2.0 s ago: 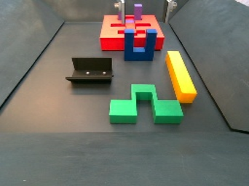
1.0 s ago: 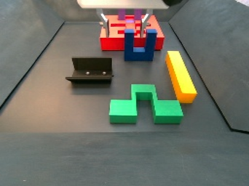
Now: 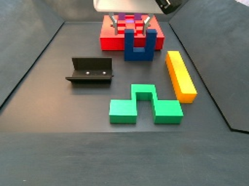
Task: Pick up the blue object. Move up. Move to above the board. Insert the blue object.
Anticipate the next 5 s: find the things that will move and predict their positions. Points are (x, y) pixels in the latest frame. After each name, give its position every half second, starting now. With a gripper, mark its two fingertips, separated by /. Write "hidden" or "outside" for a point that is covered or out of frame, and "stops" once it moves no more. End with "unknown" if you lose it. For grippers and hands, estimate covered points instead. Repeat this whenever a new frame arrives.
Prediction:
blue U-shaped block: (140, 45) (141, 45) (141, 45) (141, 45) (141, 44) (140, 43) (139, 42) (139, 41) (142, 24) (145, 4) hidden
gripper: (116, 34)/(142, 35) (117, 38)/(142, 39) (114, 36)/(138, 37) (114, 38)/(138, 39) (121, 38)/(132, 38) (123, 38)/(134, 38) (123, 38)/(135, 38) (122, 36)/(134, 37) (122, 16)/(135, 16) outside outside

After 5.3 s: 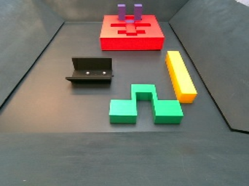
blue U-shaped block: hidden hidden hidden (121, 0) (120, 3) (125, 7) (128, 11) (130, 14) (132, 17) (132, 20) (131, 25)
gripper: outside outside outside outside outside outside (110, 4)/(121, 4) (113, 8)/(124, 8) (115, 9)/(126, 8) (115, 12)/(126, 12) (115, 19)/(125, 19)

